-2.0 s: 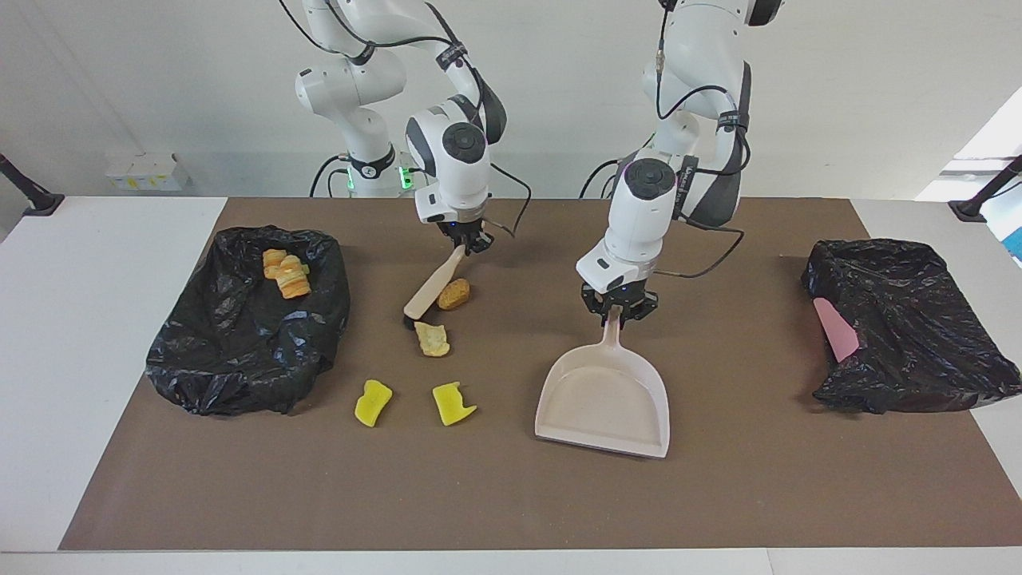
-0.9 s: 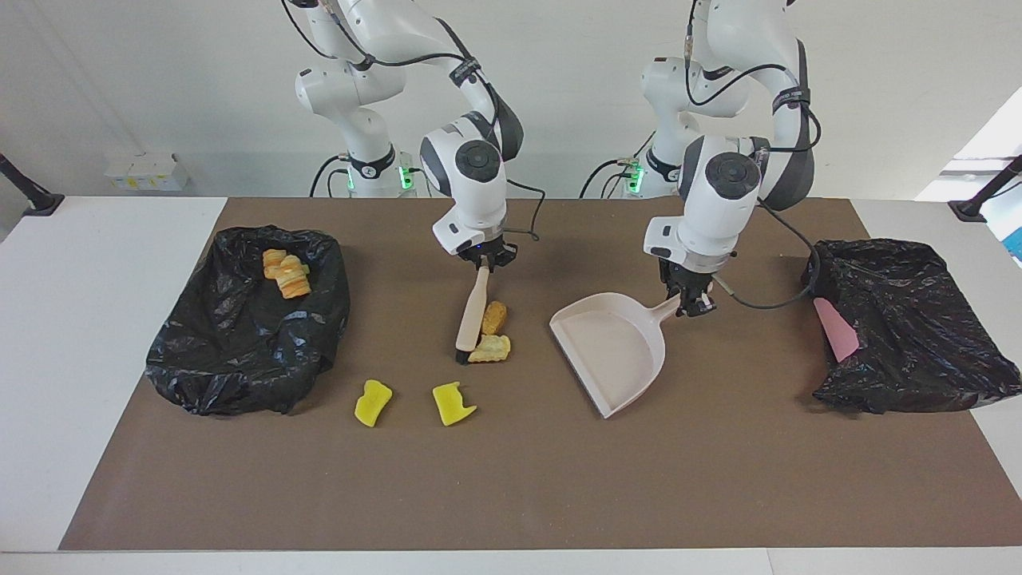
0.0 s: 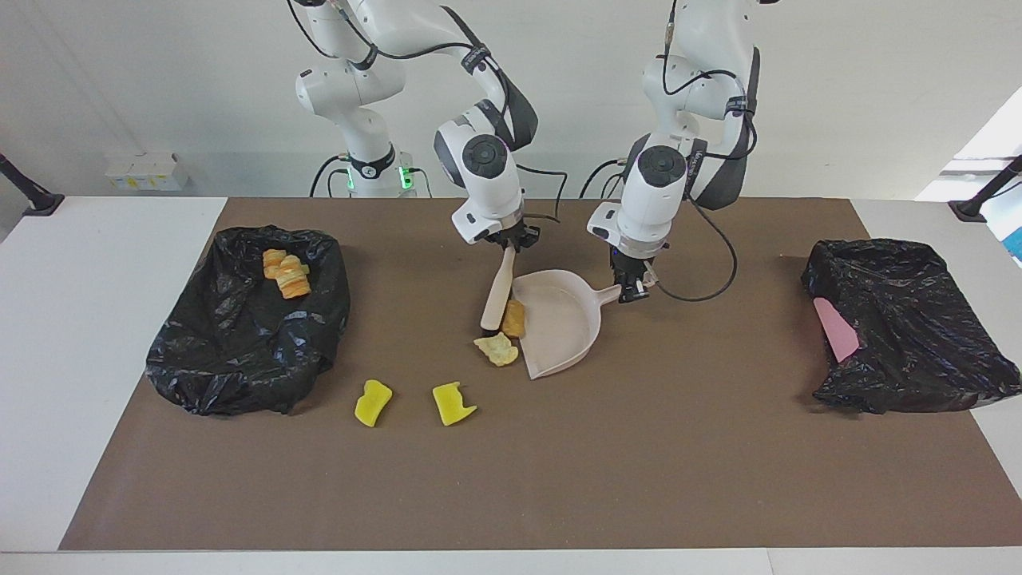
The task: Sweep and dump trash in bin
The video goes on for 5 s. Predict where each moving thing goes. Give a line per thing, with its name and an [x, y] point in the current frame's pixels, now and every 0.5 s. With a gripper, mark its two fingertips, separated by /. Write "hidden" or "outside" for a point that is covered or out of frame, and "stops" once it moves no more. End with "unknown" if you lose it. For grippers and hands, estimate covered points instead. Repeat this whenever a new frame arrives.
beige hand brush: [500, 287] [531, 281] [455, 324] [381, 367] [353, 387] [373, 389] [452, 367] [498, 332] [521, 298] [518, 274] [515, 259]
pale pink dustpan: [559, 318] [556, 319] [557, 324] [557, 328] [555, 329] [551, 327] [551, 326] [552, 325] [558, 327] [570, 331] [586, 335]
brown bread roll: [513, 318] [577, 335] [582, 338] [584, 340] [584, 341] [581, 337] [583, 335] [580, 336] [585, 341] [598, 346] [613, 351]
pale yellow bread piece: [497, 348] [500, 347] [500, 347] [500, 347] [500, 347] [500, 347] [502, 345] [536, 322] [560, 311] [571, 312] [586, 315]
small yellow sponge piece: [372, 401] [372, 401] [372, 401] [372, 401] [373, 400] [387, 394] [463, 366] [513, 329] [543, 304] [549, 303] [556, 311]
L-shaped yellow sponge piece: [452, 404] [452, 404] [452, 404] [452, 404] [452, 404] [455, 403] [487, 395] [530, 375] [559, 367] [571, 372] [587, 376]
robot's left gripper: [617, 290]/[622, 302] [616, 293]/[621, 304] [619, 294]/[625, 306] [617, 294]/[624, 305] [610, 289]/[618, 299] [602, 282]/[611, 292] [604, 281]/[613, 291] [607, 284]/[614, 295] [614, 292]/[621, 303] [631, 300]/[638, 311] [646, 305]/[653, 316]
robot's right gripper: [508, 248]/[518, 249] [533, 239]/[544, 239] [467, 271]/[479, 272] [381, 312]/[393, 314] [353, 331]/[366, 333] [361, 334]/[373, 334] [434, 314]/[445, 311] [488, 277]/[498, 274] [496, 247]/[506, 243] [491, 227]/[502, 224] [499, 212]/[510, 211]

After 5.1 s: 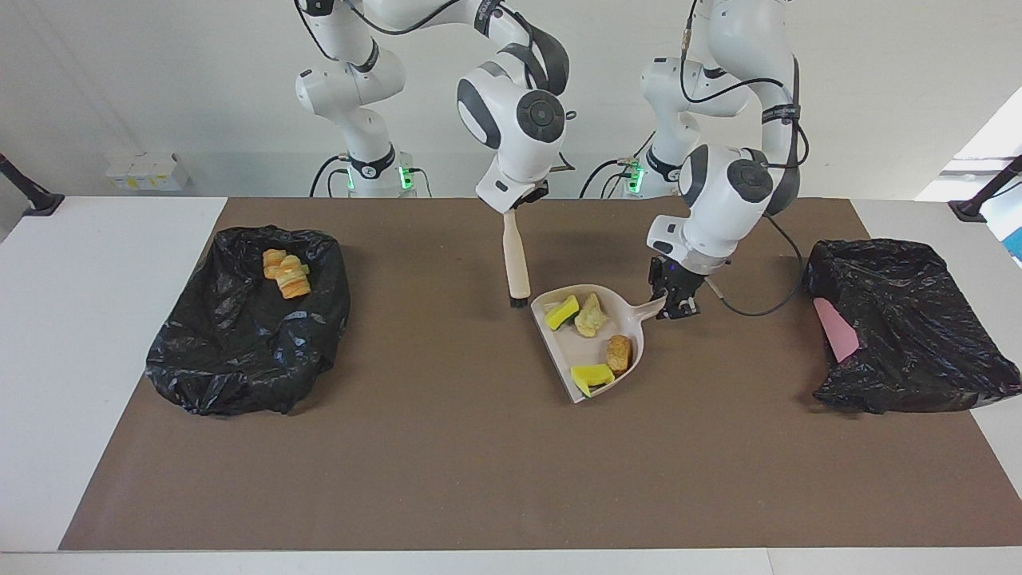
beige hand brush: [514, 254] [527, 227] [529, 214] stops
pale pink dustpan: [591, 335] [633, 334] [710, 321] [797, 306] [880, 293] [940, 296] [966, 301] [979, 285] [930, 305] [843, 336] [737, 355]
brown bread roll: [618, 353] [661, 353] [741, 344] [829, 327] [909, 310] [956, 313] [912, 325] [905, 327] hidden [904, 327] [904, 327]
pale yellow bread piece: [591, 316] [630, 312] [703, 299] [788, 285] [864, 271] [909, 275] [902, 292] [910, 304] hidden [912, 307] [912, 307]
small yellow sponge piece: [560, 311] [600, 307] [671, 293] [756, 277] [829, 265] [870, 277] [869, 292] [870, 296] hidden [870, 297] [870, 297]
L-shaped yellow sponge piece: [592, 377] [633, 377] [710, 366] [793, 344] [869, 326] [911, 334] [903, 350] [905, 352] hidden [905, 353] [905, 353]
robot's left gripper: [653, 306]/[660, 318] [700, 304]/[708, 317] [776, 292]/[785, 305] [874, 280]/[884, 293] [968, 258]/[978, 271] outside outside outside [1019, 247]/outside [886, 272]/[904, 281] [743, 279]/[760, 284]
robot's right gripper: [502, 207]/[513, 206] [520, 188]/[531, 188] [521, 180]/[531, 180] [519, 186]/[528, 186] [517, 188]/[529, 188] [515, 197]/[548, 198] [478, 208]/[521, 213] [374, 212]/[426, 217] [336, 204]/[388, 213] [318, 199]/[373, 207] [288, 189]/[343, 198]

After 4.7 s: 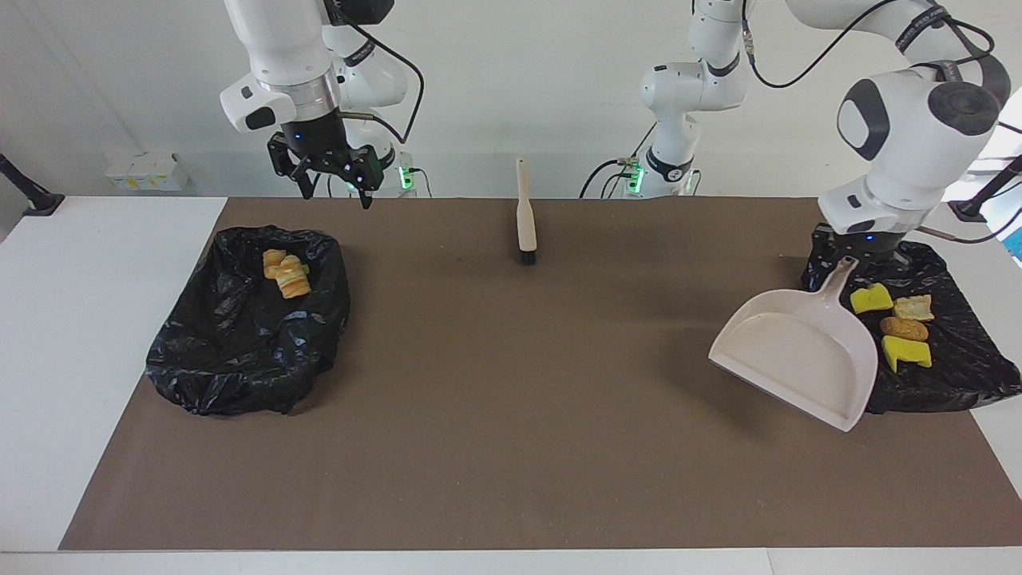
pale pink dustpan: [800, 348] [696, 359] [590, 377] [548, 375] stops
robot's left gripper: [827, 275]/[845, 282] [698, 283]/[714, 287] [589, 306]/[604, 309] [538, 310]/[552, 311] [546, 312]/[588, 312] [623, 313]/[670, 313] [704, 291]/[753, 292] [737, 274]/[787, 276] [742, 259]/[792, 262] [757, 246]/[811, 248] [756, 241]/[810, 243]
robot's right gripper: [311, 196]/[365, 205] [270, 191]/[326, 199] [261, 191]/[317, 199] [266, 193]/[321, 200] [262, 194]/[317, 202] stops

